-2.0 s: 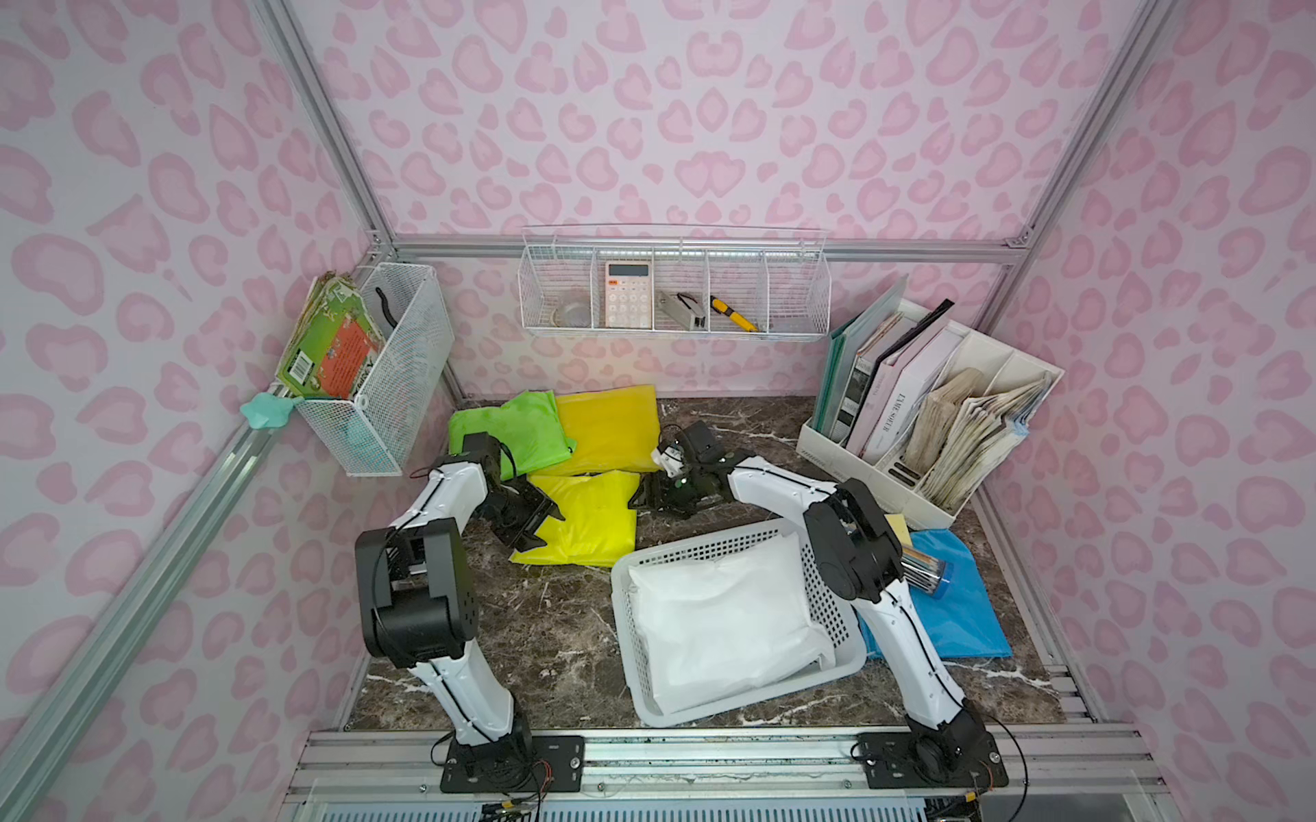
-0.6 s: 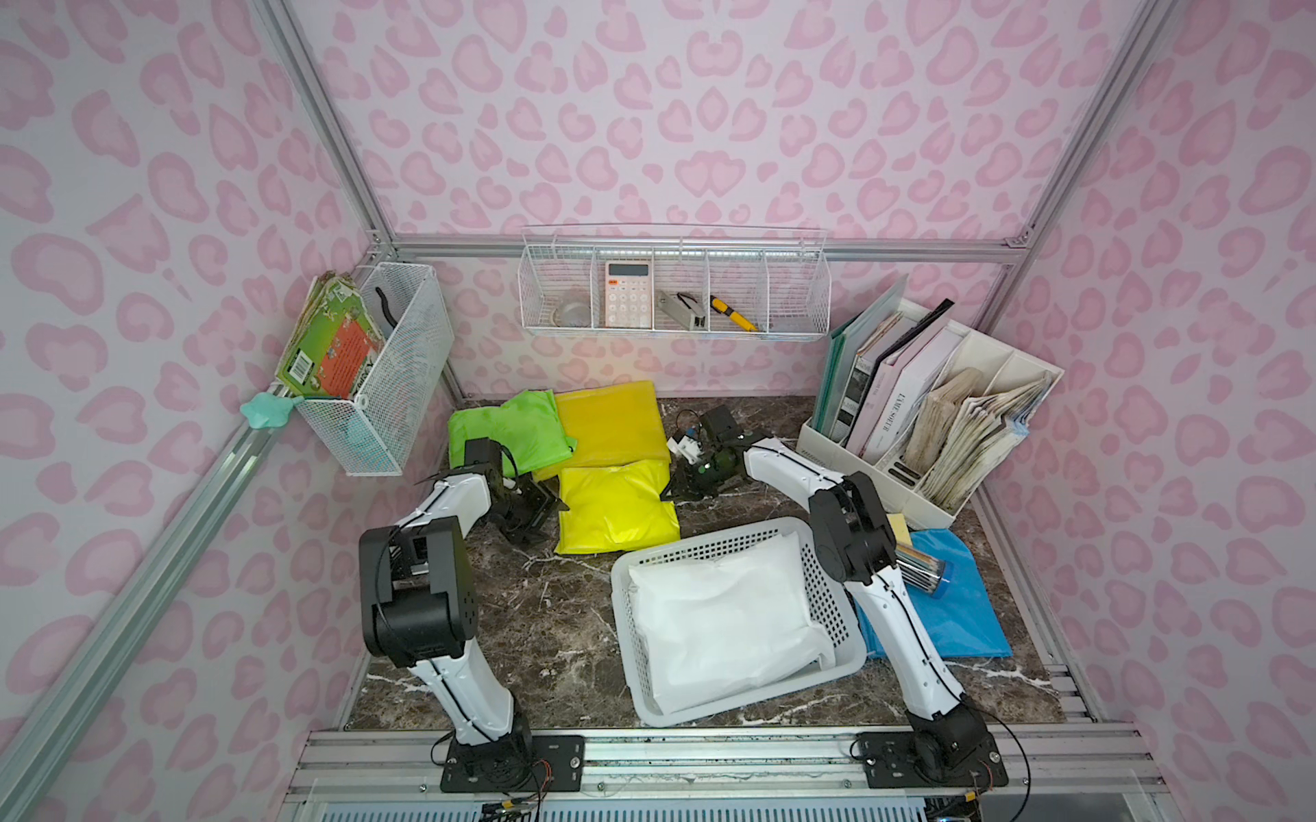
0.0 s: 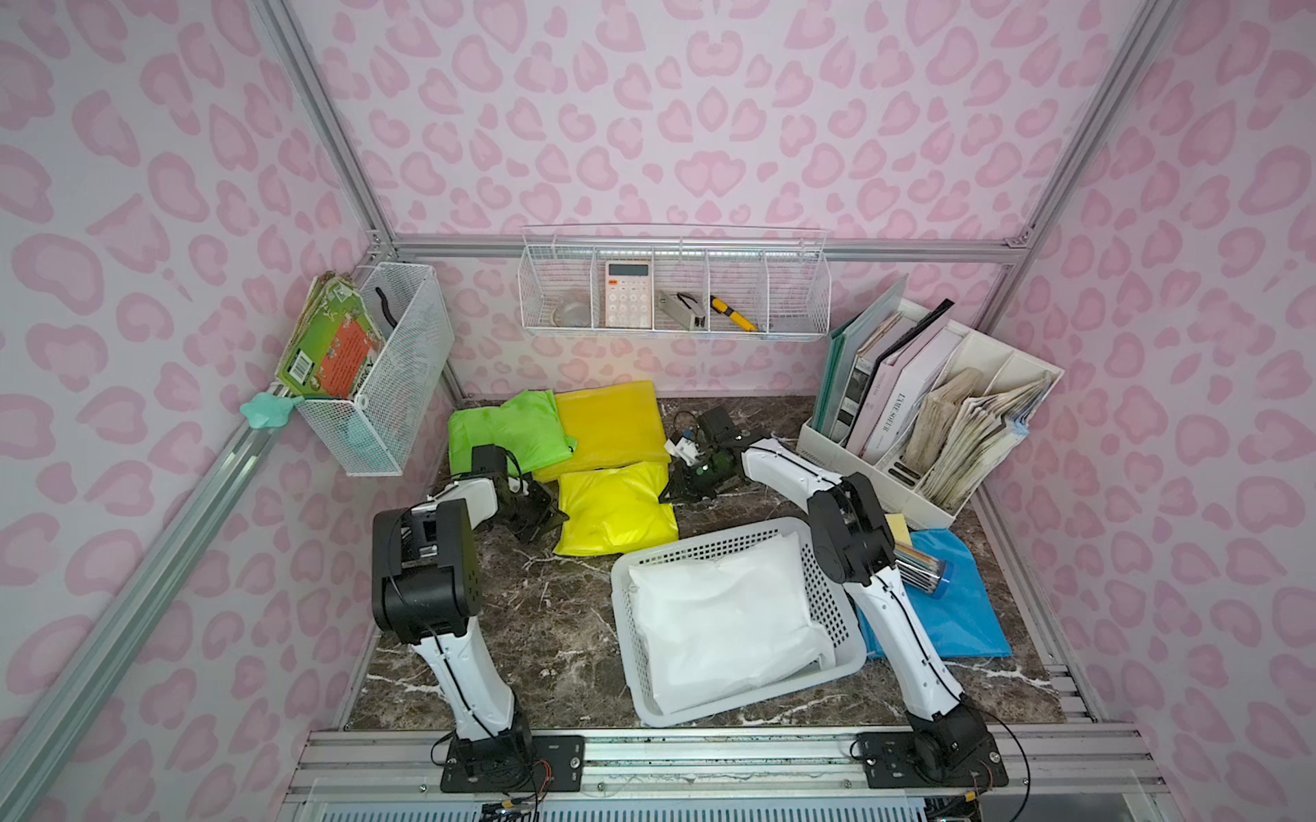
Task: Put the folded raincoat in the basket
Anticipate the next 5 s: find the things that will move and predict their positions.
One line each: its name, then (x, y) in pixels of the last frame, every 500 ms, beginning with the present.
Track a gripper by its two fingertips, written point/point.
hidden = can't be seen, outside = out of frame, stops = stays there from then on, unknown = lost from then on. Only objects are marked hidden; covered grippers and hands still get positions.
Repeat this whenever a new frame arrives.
neon yellow folded raincoat: (615, 510) (598, 499) (624, 501) (722, 572) (743, 604) (744, 613) stops
robot's left gripper: (567, 518)/(568, 518) (546, 509)/(547, 508) (556, 523)/(557, 522) (665, 601)/(666, 600) (675, 629)/(677, 628) (658, 626)/(674, 615) (703, 595)/(704, 594) (718, 602)/(718, 601) (712, 609)/(713, 609) (670, 559)/(695, 549) (581, 513)/(610, 487)
robot's right gripper: (660, 501)/(661, 501) (645, 486)/(646, 486) (662, 460)/(663, 460) (778, 556)/(779, 556) (788, 584)/(789, 585) (778, 569)/(800, 573) (780, 556)/(797, 556) (777, 552)/(802, 552) (763, 570)/(771, 571) (759, 526)/(779, 528) (730, 515)/(749, 516)

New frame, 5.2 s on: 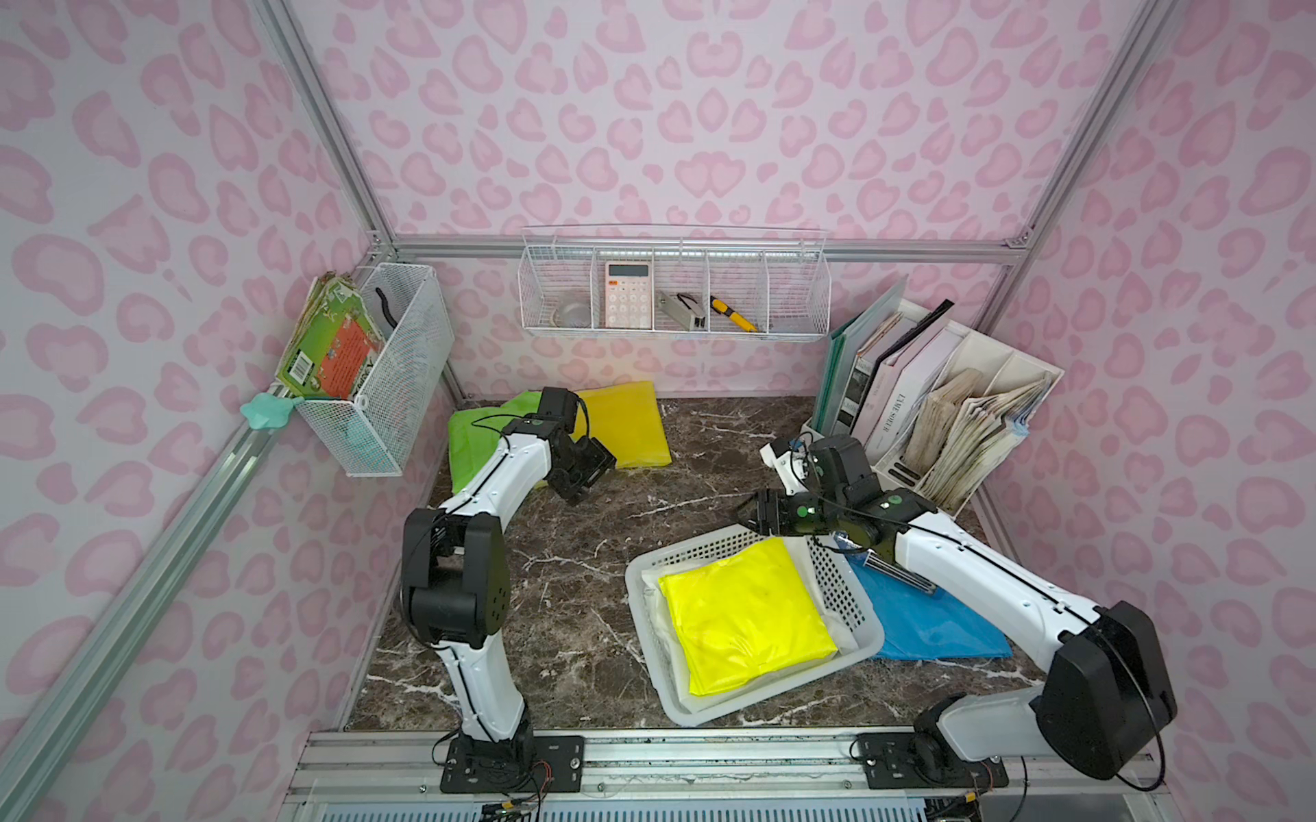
golden yellow folded raincoat: (598, 432) (598, 432) (601, 432) (623, 474) (633, 498) (631, 499) (633, 501) (650, 499) stops
robot's left gripper: (590, 492)/(613, 467) (598, 491)/(615, 464) (611, 465)/(612, 463) (625, 515)/(625, 514) (617, 539)/(634, 516) (567, 535)/(589, 510) (544, 545)/(565, 519) (550, 539)/(571, 511) (559, 519)/(579, 490) (584, 500)/(595, 482) (585, 502)/(585, 502)
robot's right gripper: (731, 515)/(750, 516) (736, 520)/(756, 520) (738, 532)/(757, 533) (734, 530)/(753, 531) (701, 486)/(727, 490) (692, 482)/(713, 486) (683, 488)/(687, 488) (714, 487)/(715, 487) stops

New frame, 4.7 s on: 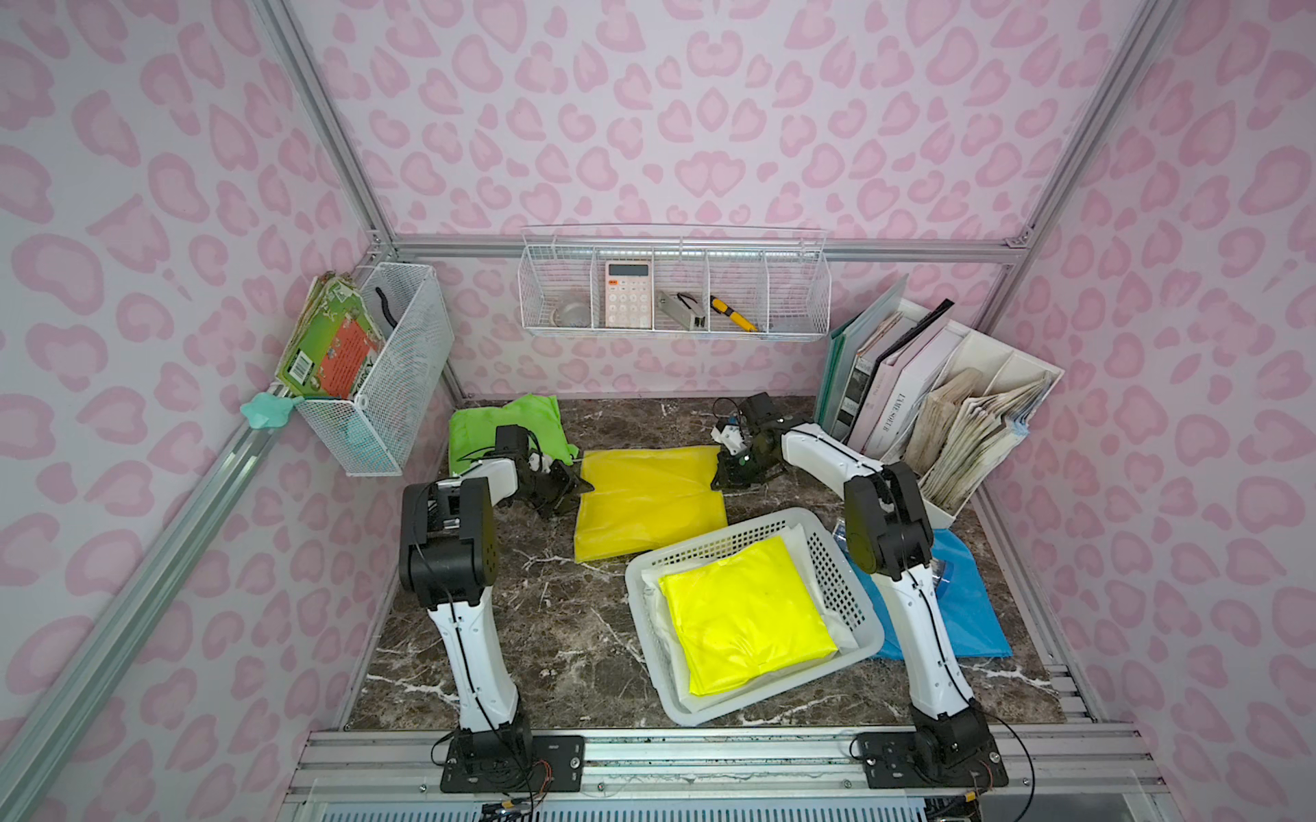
golden yellow folded raincoat: (650, 501) (650, 506) (625, 485) (639, 495) (746, 596) (759, 602) (755, 603) (751, 604) (734, 610) (687, 600) (691, 593)
white plastic basket: (753, 614) (753, 614) (753, 614) (753, 614) (753, 614) (755, 614) (752, 614) (748, 614) (732, 619) (685, 610) (689, 601)
robot's left gripper: (583, 502)/(592, 489) (583, 501)/(583, 501) (552, 479)/(552, 478) (557, 509)/(558, 508) (654, 612)/(655, 611) (668, 618)/(669, 617) (648, 624)/(671, 610) (602, 629)/(635, 611) (611, 617)/(642, 596) (574, 580)/(601, 558) (570, 548)/(594, 528)
robot's right gripper: (715, 488)/(715, 488) (715, 490)/(715, 490) (693, 461)/(694, 461) (711, 446)/(712, 446) (807, 542)/(807, 542) (813, 552)/(813, 552) (799, 544)/(822, 545) (813, 545)/(846, 546) (806, 572)/(823, 576) (764, 588)/(785, 596) (784, 535)/(811, 547)

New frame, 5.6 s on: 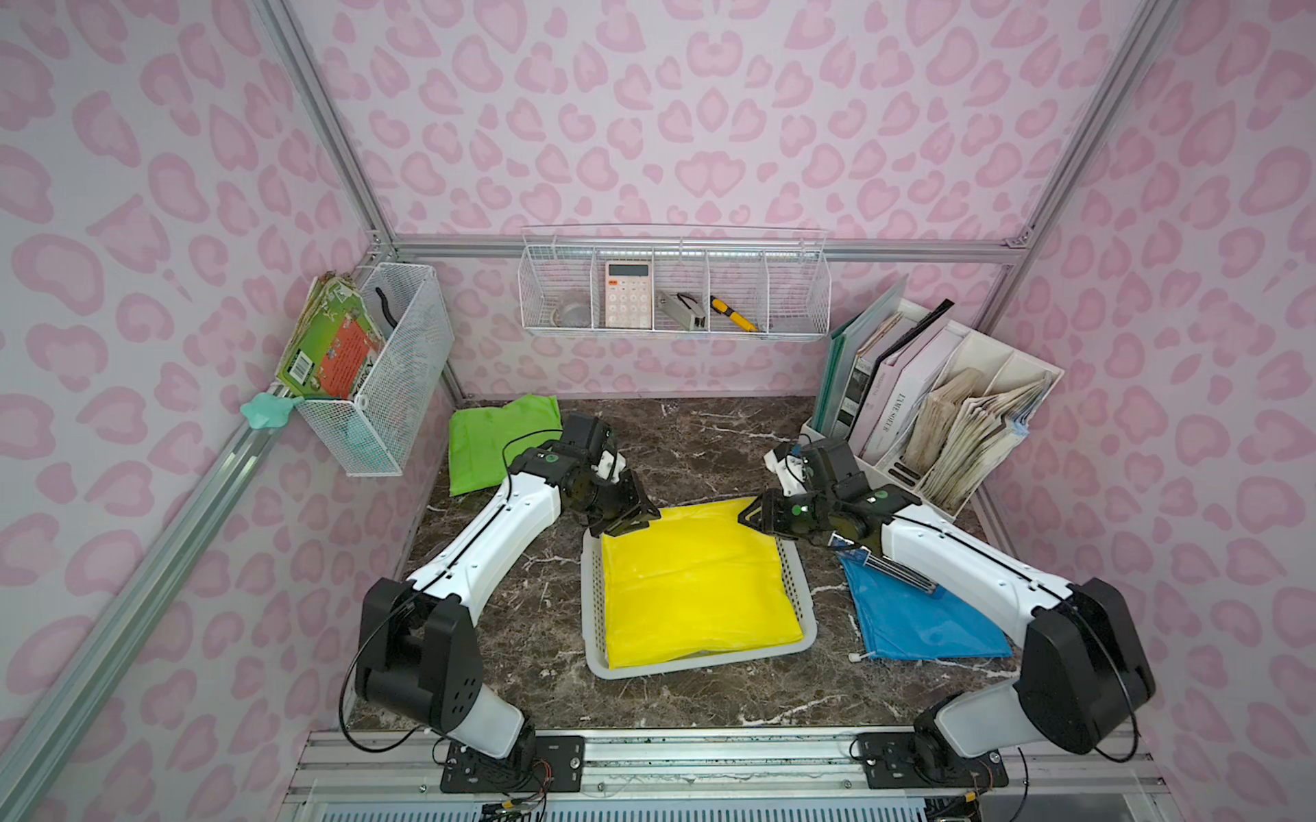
golden yellow folded raincoat: (697, 584) (697, 584) (697, 584) (697, 584) (697, 584) (697, 584) (697, 584) (697, 584) (705, 586) (733, 591) (772, 596)
green folded raincoat: (508, 442) (508, 442) (508, 442) (508, 442) (508, 442) (508, 442) (508, 442) (514, 455) (535, 500) (565, 539) (593, 541)
white plastic basket: (695, 590) (695, 590) (695, 590) (695, 590) (695, 590) (695, 590) (695, 590) (695, 590) (706, 592) (737, 598) (775, 603)
robot's left gripper: (648, 522)/(659, 514) (632, 550)/(643, 543) (640, 541)/(653, 534) (640, 612)/(652, 605) (579, 527)/(607, 506) (548, 484)/(565, 460) (552, 480)/(564, 457) (554, 472)/(555, 471) (585, 552)/(585, 551) (636, 574)/(637, 573) (659, 570)/(686, 547)
robot's right gripper: (740, 518)/(750, 520) (729, 530)/(740, 532) (726, 527)/(740, 527) (733, 578)/(746, 578) (717, 538)/(736, 537) (717, 530)/(737, 529) (722, 528)/(741, 527) (730, 533)/(749, 533) stops

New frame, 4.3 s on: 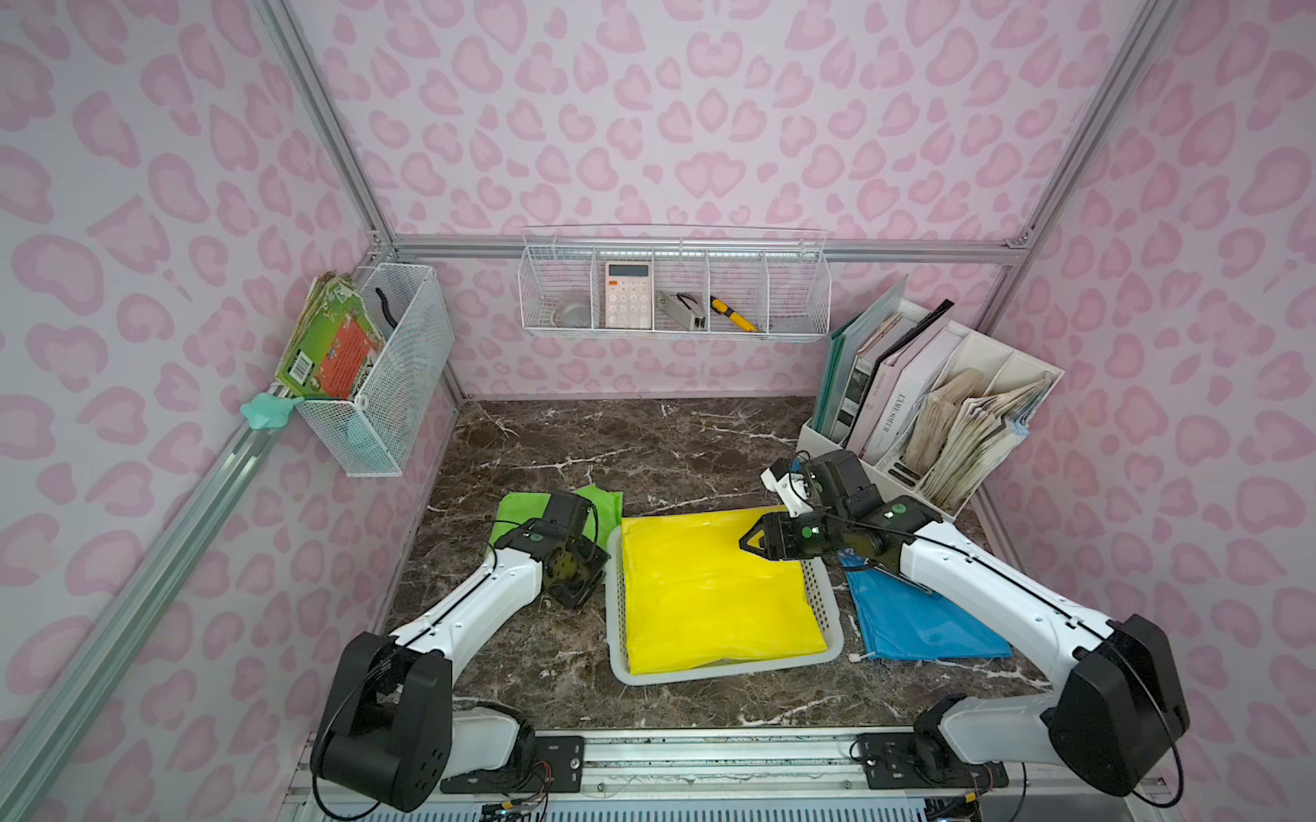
golden yellow folded raincoat: (718, 590) (757, 594) (796, 598) stops
green folded raincoat: (553, 538) (582, 540) (611, 543) (611, 543) (611, 543) (611, 543) (602, 516) (576, 532) (555, 545) stops
white plastic basket: (722, 596) (760, 601) (798, 606) stops
robot's left gripper: (601, 579)/(602, 578) (664, 572)/(685, 552) (597, 552)/(625, 522) (527, 554)/(548, 519) (517, 556)/(538, 521) (520, 561)/(540, 527) (520, 564)/(541, 531) (519, 562)/(540, 529) (526, 567)/(546, 534) (528, 579)/(540, 556) (530, 588)/(541, 566)
robot's right gripper: (741, 543)/(759, 542) (741, 533)/(761, 533) (701, 537)/(723, 539) (604, 588)/(631, 589) (580, 590)/(608, 600) (597, 579)/(624, 592) (602, 546)/(624, 558) (596, 549)/(603, 549) (610, 553)/(637, 543) (604, 545)/(628, 547) (599, 547)/(606, 549)

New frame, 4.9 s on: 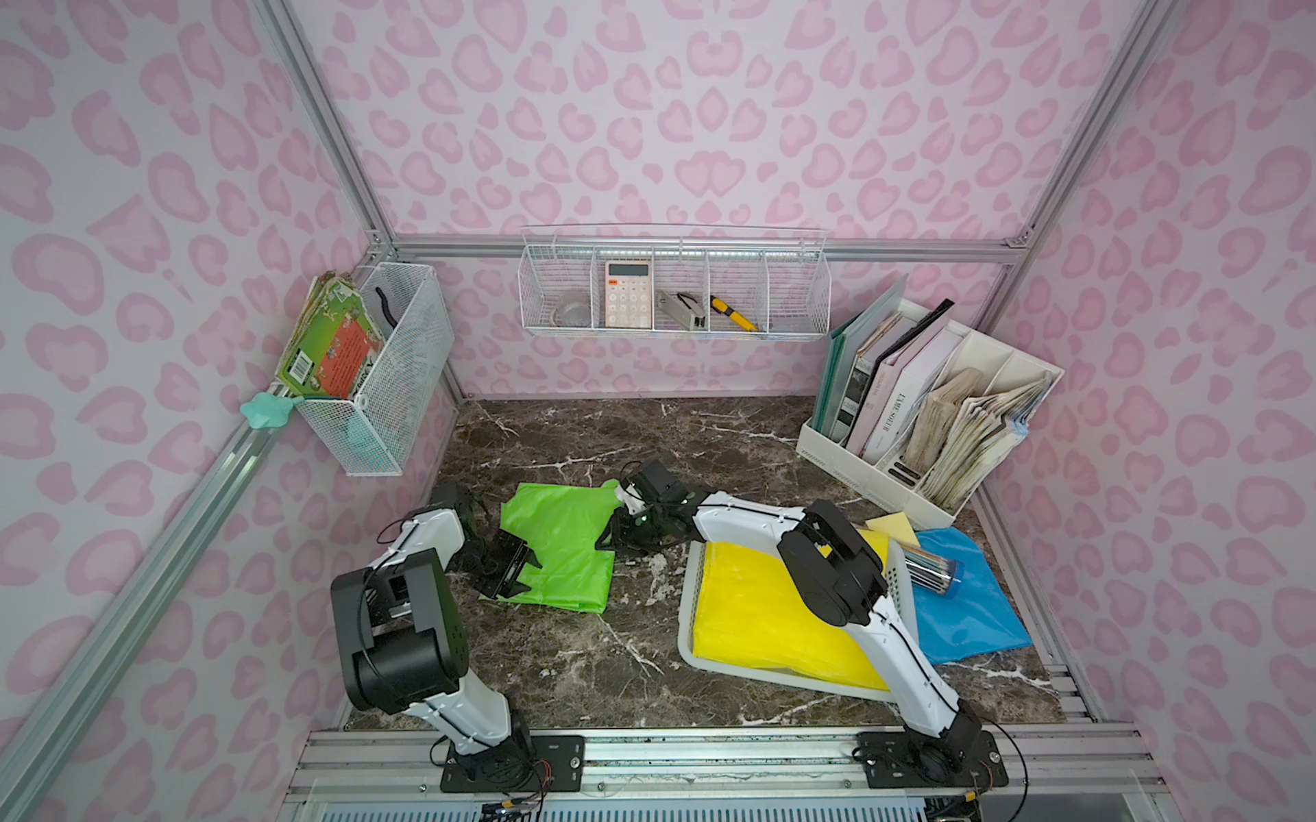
golden yellow folded raincoat: (796, 598) (796, 598) (796, 598) (796, 598) (796, 598) (796, 598) (796, 599) (752, 597) (703, 595) stops
green folded raincoat: (555, 545) (568, 541) (580, 537) (588, 532) (576, 514) (661, 511) (753, 547) (722, 570) (668, 574) (681, 582) (690, 592)
white plastic basket: (798, 606) (798, 606) (798, 606) (798, 606) (798, 606) (798, 606) (798, 606) (753, 603) (704, 600) stops
robot's left gripper: (530, 587)/(541, 567) (519, 562)/(537, 529) (519, 582)/(539, 548) (542, 559)/(550, 541) (526, 540)/(527, 537) (585, 513)/(587, 511) (720, 557)/(722, 556) (682, 582)/(684, 581) (598, 598)/(600, 596) (634, 608)/(636, 606) (609, 618)/(639, 597)
robot's right gripper: (597, 546)/(609, 550) (619, 519)/(620, 519) (638, 526)/(639, 525) (639, 527)/(640, 527) (623, 508)/(624, 508) (697, 493)/(698, 493) (829, 553)/(830, 553) (794, 579)/(795, 579) (705, 561)/(707, 561) (745, 581)/(746, 581) (741, 564)/(762, 566)

